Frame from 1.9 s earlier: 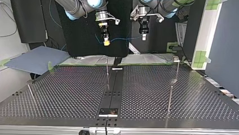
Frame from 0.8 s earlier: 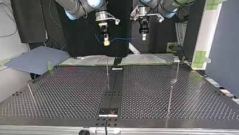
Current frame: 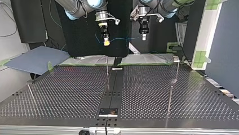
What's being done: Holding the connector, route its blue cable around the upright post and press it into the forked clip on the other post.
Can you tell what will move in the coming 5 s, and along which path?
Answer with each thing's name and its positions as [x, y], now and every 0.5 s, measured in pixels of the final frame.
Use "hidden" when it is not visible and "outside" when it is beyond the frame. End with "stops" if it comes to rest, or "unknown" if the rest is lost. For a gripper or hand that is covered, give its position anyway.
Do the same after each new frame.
blue cable: [122, 39] [122, 39] [122, 39] [122, 39] [123, 38] [124, 37] [124, 36] [124, 36] [125, 40] [125, 44] [130, 51]
robot's left gripper: [144, 39] [144, 39] [144, 39] [144, 39] [144, 37] [145, 37] [145, 37] [145, 37] [144, 42] [151, 47] [157, 56]
robot's right gripper: [107, 43] [107, 43] [107, 43] [107, 43] [108, 41] [109, 40] [109, 40] [109, 40] [111, 42] [106, 46] [109, 54]

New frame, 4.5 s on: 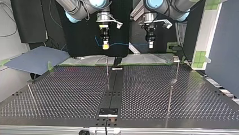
blue cable: [125, 44] [130, 51] [136, 58] [141, 66] [146, 75] [149, 83] [151, 91] [153, 97] [150, 93] [148, 90] [144, 84]
robot's left gripper: [151, 47] [157, 56] [169, 64] [186, 75] [200, 88] [208, 101] [207, 109] [202, 107] [188, 100] [182, 98] [172, 94]
robot's right gripper: [106, 46] [109, 54] [113, 61] [112, 69] [115, 76] [117, 87] [122, 93] [122, 97] [123, 93] [124, 85] [123, 77]

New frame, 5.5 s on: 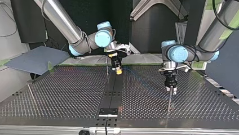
blue cable: [142, 81] [139, 79] [137, 77] [135, 76] [134, 74] [133, 69] [133, 64] [134, 65] [139, 65] [143, 62] [147, 60]
robot's right gripper: [118, 70] [111, 65] [101, 63] [90, 58] [90, 48] [90, 37] [89, 37] [86, 41] [87, 45] [90, 47] [92, 52]

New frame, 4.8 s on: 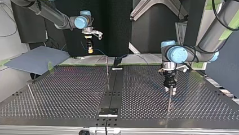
blue cable: [145, 61] [149, 59] [153, 58] [150, 62] [149, 64] stops
robot's left gripper: [171, 92] [171, 91] [171, 90] [169, 85] [166, 76] [174, 75] [188, 81] [205, 89] [218, 97] [198, 100] [192, 85]

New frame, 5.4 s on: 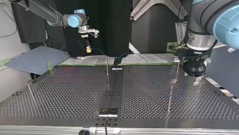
robot's left gripper: [193, 78] [195, 78] [197, 78] [196, 78] [190, 79] [189, 79] [179, 82] [168, 77] [160, 74] [156, 76] [157, 80]

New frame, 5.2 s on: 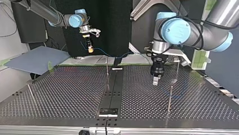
robot's left gripper: [156, 81] [156, 82] [157, 82] [156, 83] [151, 78] [150, 74] [147, 68] [144, 64] [140, 61] [133, 56] [127, 56]

